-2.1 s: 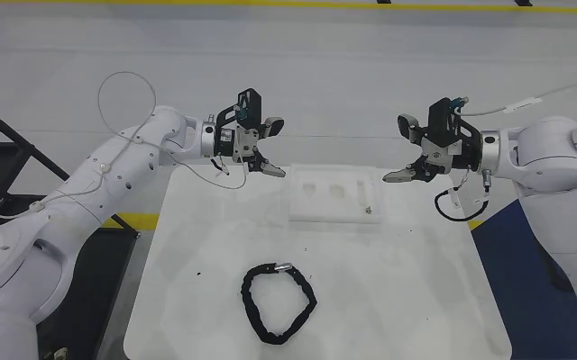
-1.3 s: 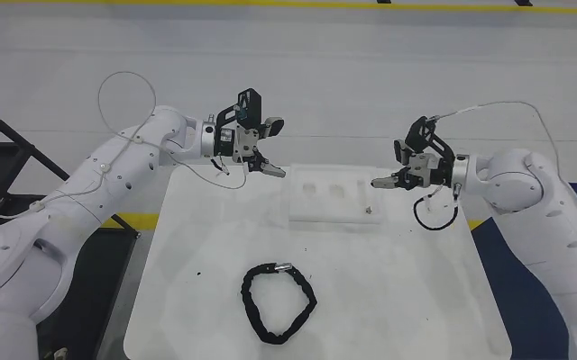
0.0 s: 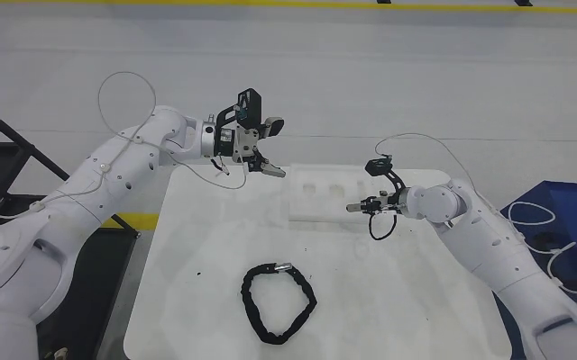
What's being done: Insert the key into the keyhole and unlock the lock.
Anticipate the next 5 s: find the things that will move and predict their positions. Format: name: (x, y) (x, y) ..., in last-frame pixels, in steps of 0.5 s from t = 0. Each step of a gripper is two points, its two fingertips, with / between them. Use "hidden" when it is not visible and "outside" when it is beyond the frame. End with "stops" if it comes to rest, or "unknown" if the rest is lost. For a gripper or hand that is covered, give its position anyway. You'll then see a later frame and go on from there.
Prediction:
small silver key: hidden hidden hidden hidden (368, 210) (368, 208) (366, 202) (365, 194) (365, 187) stops
robot's left gripper: (283, 124)/(285, 178) (283, 124)/(285, 178) (283, 124)/(285, 178) (283, 124)/(285, 178) (283, 124)/(285, 178) (283, 124)/(285, 178) (283, 124)/(285, 178) (283, 124)/(285, 178) (283, 124)/(285, 178) (284, 124)/(286, 179) (292, 186)/(284, 240)
robot's right gripper: (345, 209)/(376, 200) (346, 210)/(378, 201) (350, 216)/(386, 205) (354, 217)/(372, 212) (361, 211)/(370, 209) (367, 210)/(367, 210) (367, 201)/(368, 201) (349, 201)/(350, 201) (363, 180)/(363, 180) stops

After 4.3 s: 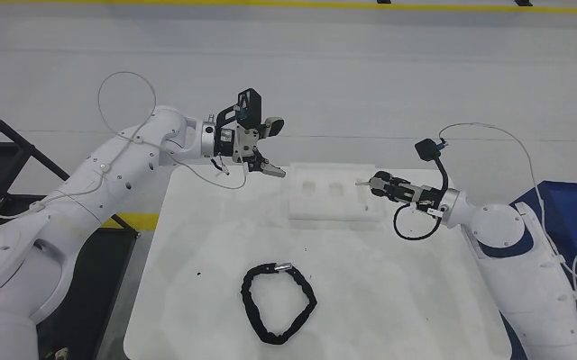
small silver key: (364, 184) (364, 184) (364, 184) (364, 184) (364, 184) (364, 184) (364, 184) (364, 184) (356, 199) (349, 209) (351, 205)
black chain lock: (279, 301) (279, 301) (279, 301) (279, 301) (279, 301) (279, 301) (279, 299) (279, 297) (289, 278) (308, 255) (310, 251)
robot's left gripper: (283, 124)/(285, 178) (292, 160)/(286, 215) (287, 208)/(276, 261) (284, 226)/(271, 275) (284, 225)/(272, 275) (283, 237)/(277, 287) (285, 248)/(281, 286) (285, 262)/(285, 263) (301, 240)/(301, 242) (323, 232)/(322, 234) (326, 224)/(326, 226)
robot's right gripper: (367, 181)/(368, 181) (367, 181)/(368, 181) (367, 181)/(368, 181) (367, 181)/(368, 181) (367, 181)/(368, 181) (367, 181)/(368, 181) (367, 181)/(368, 181) (367, 181)/(368, 181) (364, 188)/(364, 188) (352, 206)/(352, 205) (355, 200)/(355, 199)

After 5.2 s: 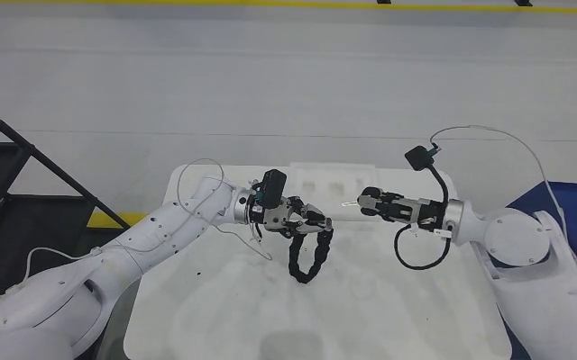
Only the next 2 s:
small silver key: (352, 203) (355, 208) (352, 218) stops
black chain lock: (310, 250) (322, 238) (326, 236) stops
robot's left gripper: (326, 224)/(326, 226) (335, 223)/(335, 225) (338, 218)/(338, 220) stops
robot's right gripper: (355, 200)/(355, 200) (359, 201)/(360, 201) (351, 215)/(351, 215) (354, 211)/(354, 210) (353, 210)/(354, 209)

